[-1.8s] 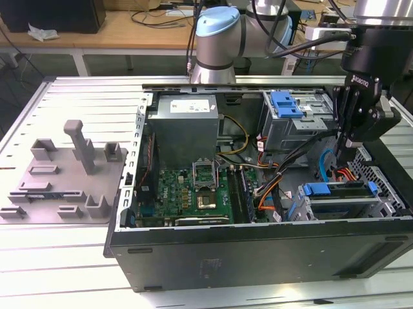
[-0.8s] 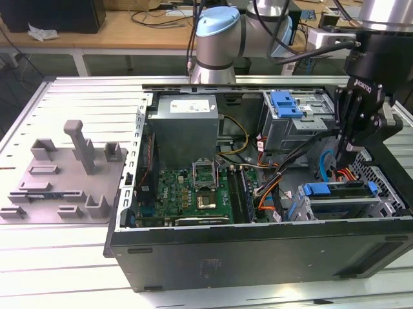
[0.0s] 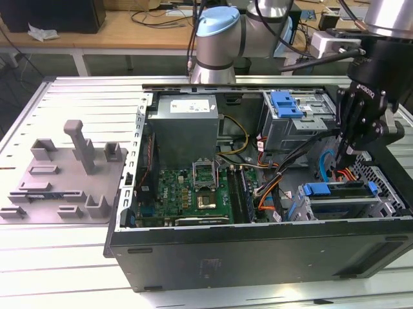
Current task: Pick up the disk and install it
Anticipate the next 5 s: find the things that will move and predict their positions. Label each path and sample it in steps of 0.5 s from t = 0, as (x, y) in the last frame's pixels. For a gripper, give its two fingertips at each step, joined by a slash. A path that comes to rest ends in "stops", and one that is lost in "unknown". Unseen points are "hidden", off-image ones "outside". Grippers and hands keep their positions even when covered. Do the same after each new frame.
gripper: (343, 162)/(344, 164) (343, 163)/(344, 165) (343, 164)/(345, 167) (344, 166)/(346, 169) (346, 168)/(348, 171) (348, 169)/(350, 172) (352, 174)/(354, 177) stops

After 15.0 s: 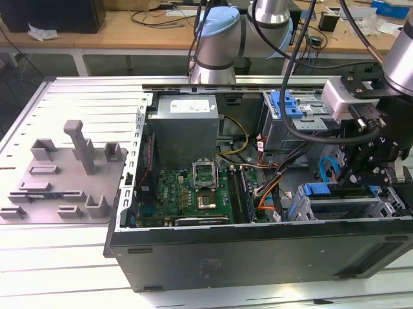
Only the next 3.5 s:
gripper: (344, 181)/(346, 185) (344, 182)/(346, 185) (344, 181)/(346, 185) (342, 177)/(347, 188) (341, 175)/(347, 186) (341, 169)/(346, 180) (336, 164)/(341, 174) (329, 162)/(332, 168)

